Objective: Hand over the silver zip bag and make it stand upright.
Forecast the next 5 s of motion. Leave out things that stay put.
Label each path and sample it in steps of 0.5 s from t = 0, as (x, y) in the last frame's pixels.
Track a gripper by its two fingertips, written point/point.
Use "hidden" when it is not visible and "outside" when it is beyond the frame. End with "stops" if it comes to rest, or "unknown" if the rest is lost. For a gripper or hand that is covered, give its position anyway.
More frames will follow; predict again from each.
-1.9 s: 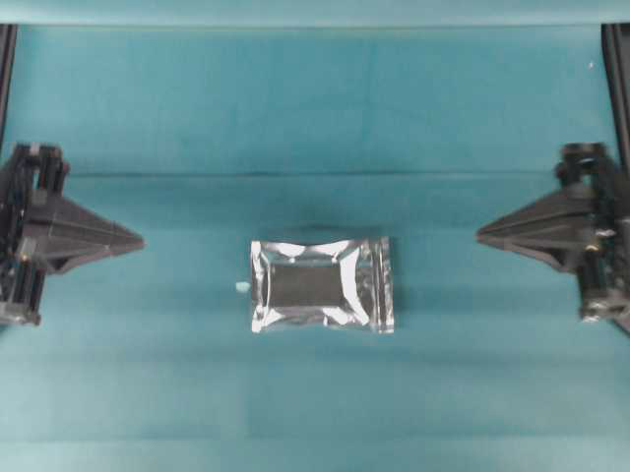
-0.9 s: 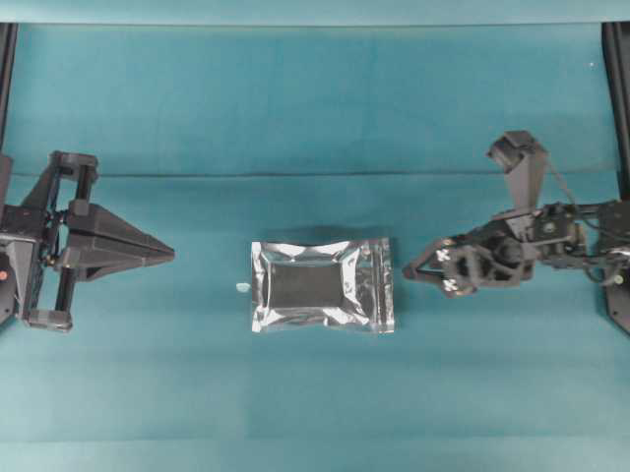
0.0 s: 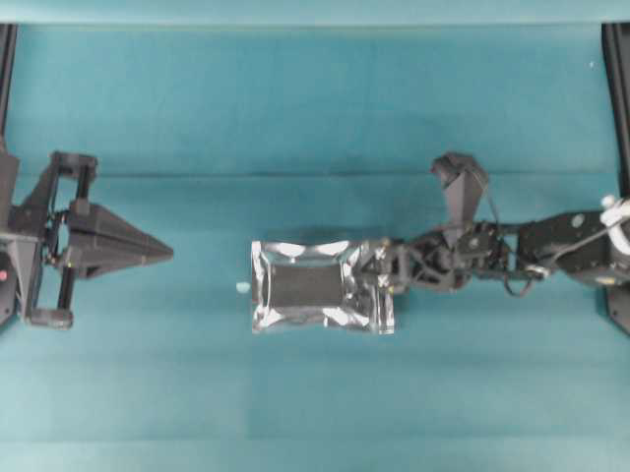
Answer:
silver zip bag: (322, 286) (320, 287) (318, 289) (318, 289) (339, 276) (354, 266) (362, 262) (356, 253) (337, 253) (331, 260) (327, 266)
robot's left gripper: (176, 251)/(176, 251) (176, 250)/(176, 250) (176, 249)/(176, 249) (176, 247)/(176, 247) (176, 246)/(176, 246) (177, 234)/(177, 234) stops
robot's right gripper: (350, 268)/(388, 266) (345, 276)/(382, 273) (359, 282)/(375, 281) (371, 283)/(371, 283) (386, 253)/(386, 253) (386, 242)/(386, 242) (376, 233)/(376, 233) (358, 235)/(358, 235) (336, 232)/(336, 232) (330, 240)/(330, 240) (323, 250)/(323, 250)

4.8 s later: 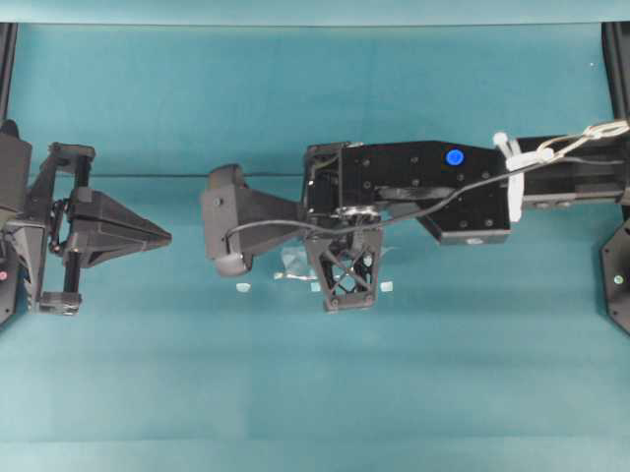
silver zip bag: (330, 262) (323, 272) (323, 269) stops
robot's left gripper: (175, 236)/(175, 236) (175, 235)/(175, 235) (175, 236)/(175, 237) (178, 243)/(178, 243) (197, 219)/(195, 281) (249, 229)/(251, 294) (277, 232)/(281, 295) (298, 233)/(301, 294) (304, 229)/(309, 290) (323, 231)/(328, 289) (328, 239)/(332, 275)
robot's right gripper: (329, 244)/(329, 244) (317, 249)/(317, 249) (316, 247)/(316, 247) (316, 239)/(316, 239) (316, 240)/(316, 240) (313, 247)/(313, 247) (310, 247)/(310, 247) (315, 248)/(315, 248) stops

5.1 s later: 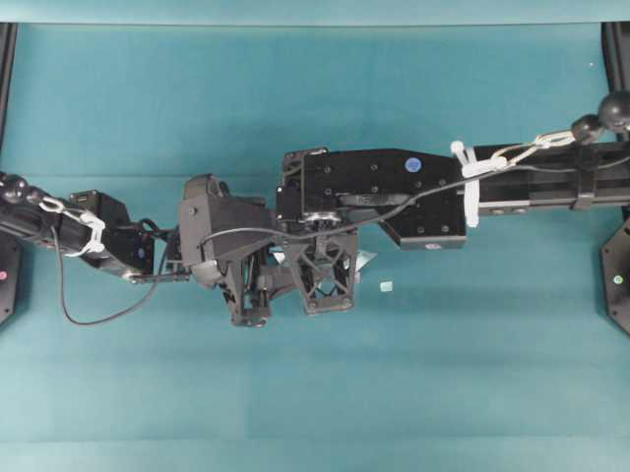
robot's left gripper: (328, 245)/(331, 270) (328, 250)/(330, 267) (328, 249)/(329, 267) (326, 250)/(327, 267) (325, 250)/(327, 268) (325, 252)/(327, 270) (326, 253)/(327, 270) (326, 254)/(328, 271) stops
robot's right gripper: (316, 248)/(316, 248) (318, 247)/(318, 247) (318, 259)/(315, 238) (310, 279)/(299, 208) (322, 259)/(320, 181) (367, 257)/(371, 178) (420, 248)/(423, 167) (451, 246)/(453, 163) (458, 247)/(460, 165) (461, 252)/(463, 171) (464, 253)/(465, 172)

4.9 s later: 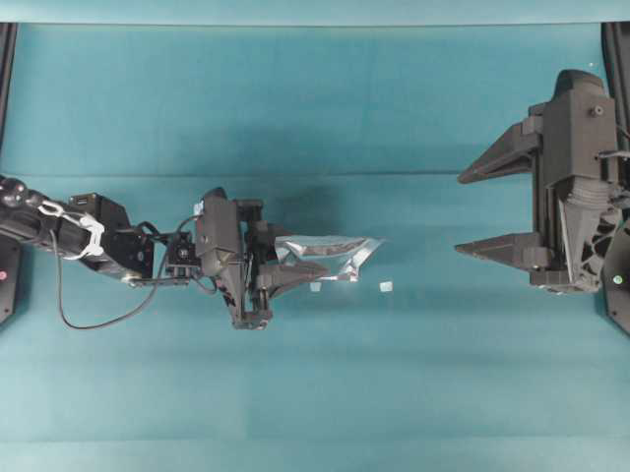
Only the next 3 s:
robot's right gripper: (464, 253)/(465, 172) (469, 255)/(469, 175) (473, 256)/(473, 175) (473, 257)/(473, 177) (475, 258)/(475, 178) (487, 260)/(485, 180) (481, 264)/(479, 185)

